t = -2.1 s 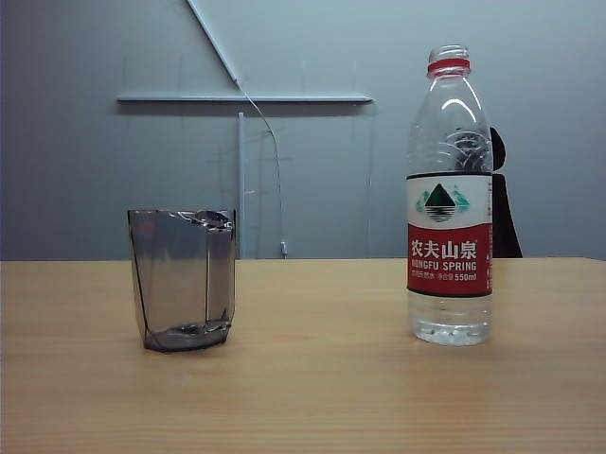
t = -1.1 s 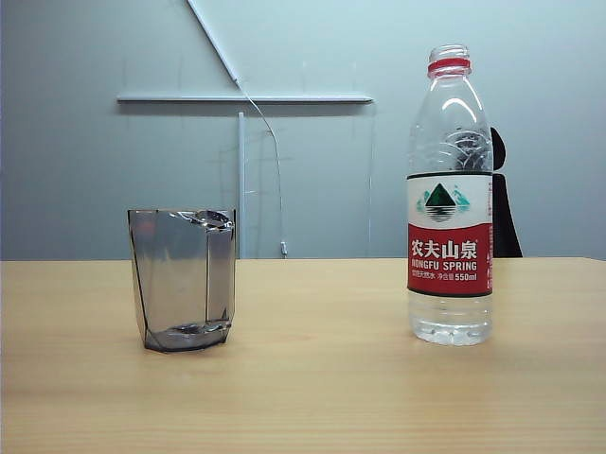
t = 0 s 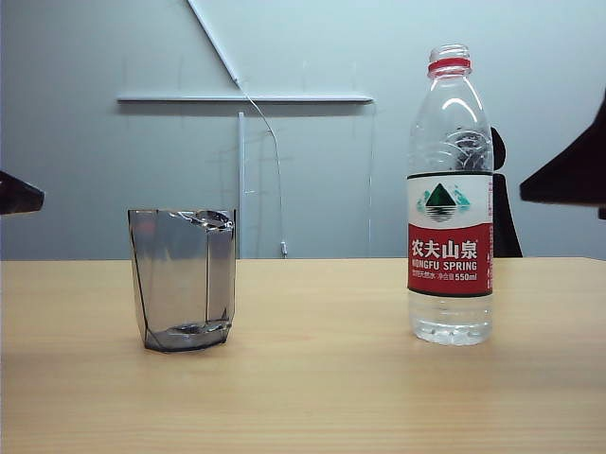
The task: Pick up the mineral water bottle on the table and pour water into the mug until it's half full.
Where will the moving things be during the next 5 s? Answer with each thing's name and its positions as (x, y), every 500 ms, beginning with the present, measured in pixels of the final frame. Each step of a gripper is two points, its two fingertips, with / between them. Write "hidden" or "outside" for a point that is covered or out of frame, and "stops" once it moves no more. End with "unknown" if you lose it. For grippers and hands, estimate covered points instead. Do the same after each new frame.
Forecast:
clear water bottle with red label: (451, 197) (451, 197) (451, 197) (451, 197) (450, 193) (433, 165) (373, 148) (307, 152) (318, 153) (328, 158) (321, 170)
robot's left gripper: (23, 196)/(23, 196) (23, 196)/(23, 196) (23, 196)/(23, 196) (23, 196)/(23, 196) (23, 196)/(23, 196) (20, 174)/(20, 174) outside stops
robot's right gripper: (540, 177)/outside (477, 230)/(554, 238) (415, 260)/(485, 266) (402, 241)/(470, 248) (406, 233)/(456, 238) (391, 215)/(437, 222) (319, 192)/(359, 186) (304, 203)/(328, 169) (334, 205)/(344, 160) (348, 206)/(350, 158) (351, 224)/(342, 173)

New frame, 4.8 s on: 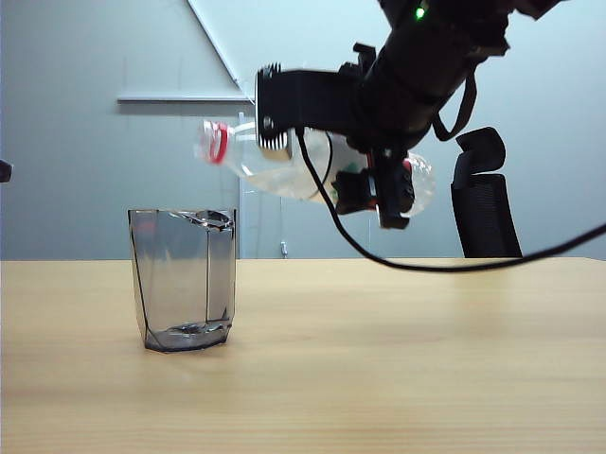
clear water bottle with red label: (317, 164) (328, 183) (329, 184) (329, 178) (329, 176) (329, 174) (329, 174) (329, 173) (329, 172) (323, 164) (322, 150)
robot's right gripper: (343, 211)/(337, 160) (355, 222)/(344, 172) (355, 221)/(344, 171) (356, 214)/(345, 163) (357, 210)/(343, 160) (356, 208)/(343, 158) (356, 208)/(343, 158) (356, 206)/(342, 156) (357, 206)/(343, 156) (344, 207)/(344, 157) (326, 196)/(352, 154)

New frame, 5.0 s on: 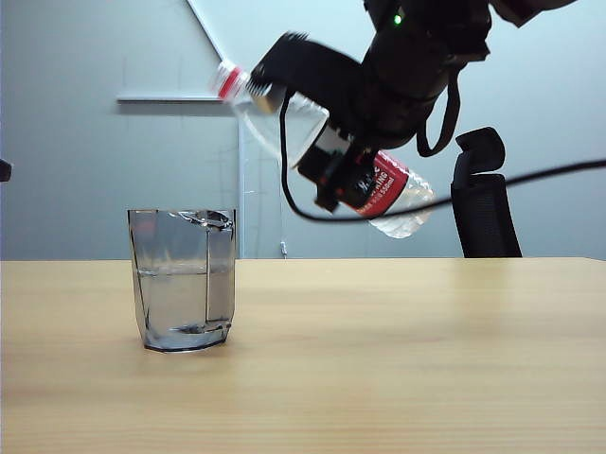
clear water bottle with red label: (322, 149) (364, 143) (407, 140) (444, 195) (441, 197) (436, 197) stops
robot's right gripper: (326, 196)/(352, 154) (333, 147)/(364, 135) (381, 174)/(417, 174) (405, 223)/(446, 229) (379, 226)/(443, 238) (392, 218)/(464, 232) (422, 179)/(494, 207) (530, 21)/(557, 57) outside outside outside

